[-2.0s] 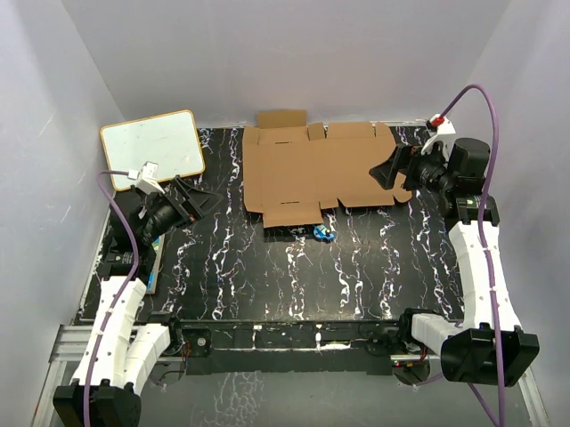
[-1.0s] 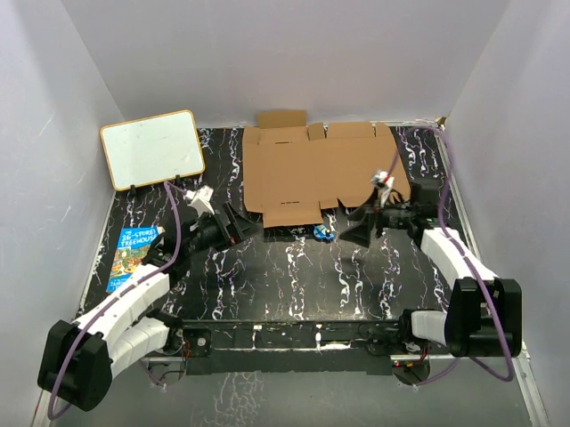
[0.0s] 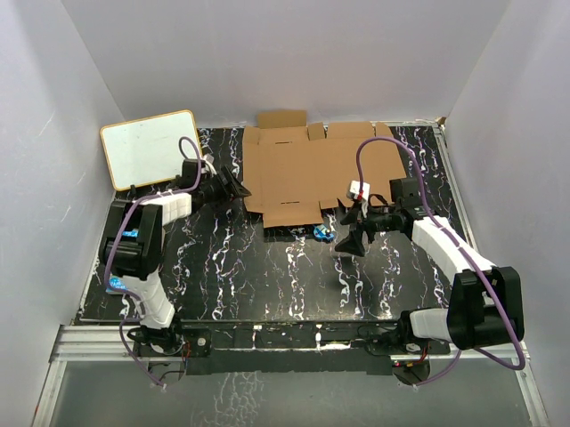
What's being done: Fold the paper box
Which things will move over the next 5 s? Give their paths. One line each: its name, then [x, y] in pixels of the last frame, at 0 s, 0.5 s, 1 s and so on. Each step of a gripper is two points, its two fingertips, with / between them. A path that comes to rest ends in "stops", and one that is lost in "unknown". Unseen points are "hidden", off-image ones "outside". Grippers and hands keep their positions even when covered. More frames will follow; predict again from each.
brown cardboard box blank: [319, 169] [313, 173] [307, 178] [307, 188] [310, 204] [314, 218] stops
small blue toy car: [324, 233] [325, 235] [326, 236] [331, 243] [339, 253] [347, 263] stops
robot's left gripper: [236, 204]/[249, 194] [250, 196]/[252, 194] [247, 202]/[247, 202] [241, 226]/[241, 225] [245, 247]/[245, 246] [259, 266]/[265, 263] [253, 232]/[278, 234] [235, 185]/[261, 186] [235, 160]/[257, 163] [236, 159]/[255, 161] [239, 159]/[256, 162]
robot's right gripper: [334, 247]/[340, 222] [338, 244]/[344, 220] [344, 236]/[351, 215] [348, 233]/[355, 213] [350, 228]/[360, 210] [358, 218]/[373, 206] [359, 217]/[374, 205] stops

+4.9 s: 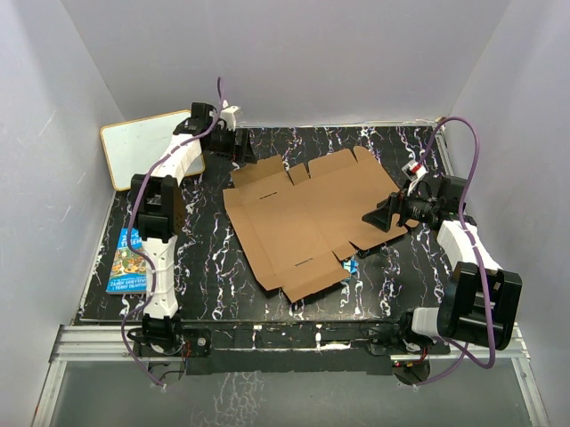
small blue toy car: [347, 263] [347, 263] [347, 263] [357, 262] [372, 260] [388, 258] [392, 257] [392, 257] [392, 257] [392, 257] hidden
robot's left gripper: [239, 159]/[256, 162] [239, 156]/[257, 161] [243, 157]/[259, 161] [253, 179]/[255, 179] [239, 184]/[239, 184] [230, 213]/[231, 213] [238, 219]/[238, 219] [238, 215]/[239, 215] [241, 216]/[241, 216] [239, 213]/[243, 214] [229, 169]/[245, 168]
robot's right gripper: [363, 216]/[377, 205] [363, 216]/[377, 205] [363, 216]/[377, 205] [362, 216]/[377, 205] [362, 216]/[377, 205] [366, 217]/[384, 207] [365, 210]/[382, 212] [365, 199]/[376, 205] [364, 188]/[370, 196] [368, 184]/[368, 185] [371, 179]/[372, 178]

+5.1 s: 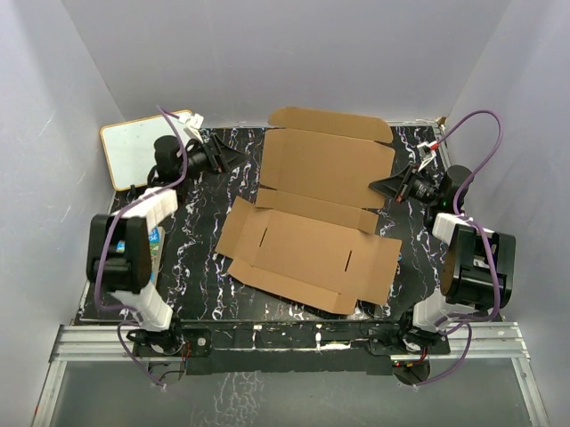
brown cardboard box blank: [316, 212] [316, 213] [316, 215] [314, 212] [313, 208] [313, 207] [313, 207] [315, 205] [311, 203] stops
robot's left gripper: [238, 158]/[250, 157] [260, 161]/[266, 160] [273, 165]/[274, 165] [275, 160]/[275, 160] [275, 155]/[275, 156] [275, 151]/[276, 151] [276, 153]/[276, 153] [276, 152]/[276, 152] [273, 150]/[273, 150] stops
robot's right gripper: [370, 183]/[371, 183] [370, 185]/[370, 184] [369, 187]/[370, 186] [372, 174]/[378, 166] [374, 153]/[382, 143] [368, 151]/[374, 144] [368, 153]/[373, 148] [368, 154]/[372, 149] [369, 152]/[377, 142] [367, 153]/[373, 145] [367, 150]/[368, 148]

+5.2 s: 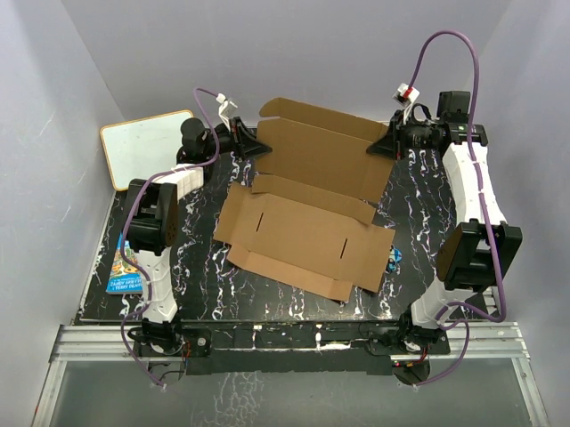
brown cardboard box blank: [312, 198] [314, 192] [317, 188] [324, 184] [324, 171] [329, 135] [330, 138] [331, 147] stops
robot's left gripper: [271, 146]/[272, 148] [223, 165]/[237, 167] [212, 218]/[228, 211] [221, 235]/[225, 232] [226, 227]/[229, 225] [212, 201]/[218, 198] [201, 129]/[205, 132] [235, 133]/[237, 139] [262, 147]/[261, 158] [267, 152]/[265, 165] [277, 150]/[275, 163]
robot's right gripper: [367, 149]/[368, 148] [372, 146]/[373, 145] [379, 149]/[380, 148] [383, 146]/[384, 145] [385, 131]/[386, 129] [396, 96]/[397, 94] [394, 103]/[394, 102] [393, 107]/[394, 106] stops

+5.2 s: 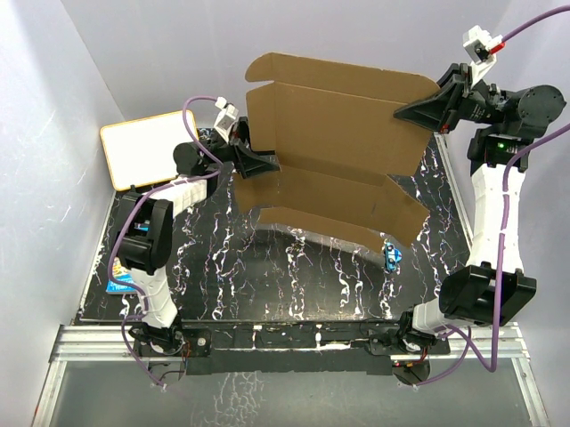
brown cardboard box blank: [335, 149] [336, 154] [338, 160] [341, 166] [345, 166] [345, 162] [344, 162] [343, 168] [343, 167] [335, 167] [337, 170]
robot's left gripper: [282, 151]/[280, 165] [284, 152]/[283, 161] [281, 160]/[280, 173] [283, 163]/[282, 180] [289, 164]/[287, 183] [295, 169]/[293, 185] [298, 165]/[297, 175] [301, 167]/[301, 168] [300, 169]/[300, 169] [277, 163]/[278, 168] [236, 167]/[244, 170]

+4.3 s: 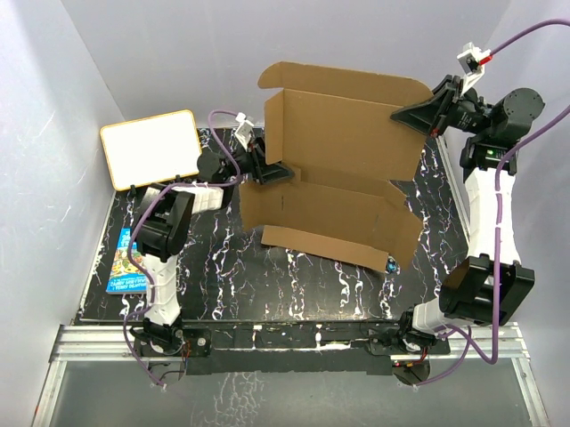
brown cardboard box blank: [334, 165] [336, 169] [338, 172] [338, 178] [338, 182] [338, 182] [338, 183] [338, 184] stops
robot's left gripper: [294, 165]/[293, 171] [244, 160]/[249, 164] [232, 208]/[237, 207] [255, 255]/[264, 253] [250, 241]/[257, 239] [255, 246]/[257, 246] [269, 243]/[271, 243] [282, 249]/[284, 249] [283, 256]/[285, 257] [287, 255]/[288, 255] [271, 249]/[282, 252]
robot's right gripper: [391, 112]/[391, 111] [389, 116]/[389, 115] [388, 117]/[389, 116] [387, 123]/[387, 122] [386, 123]/[387, 122] stops

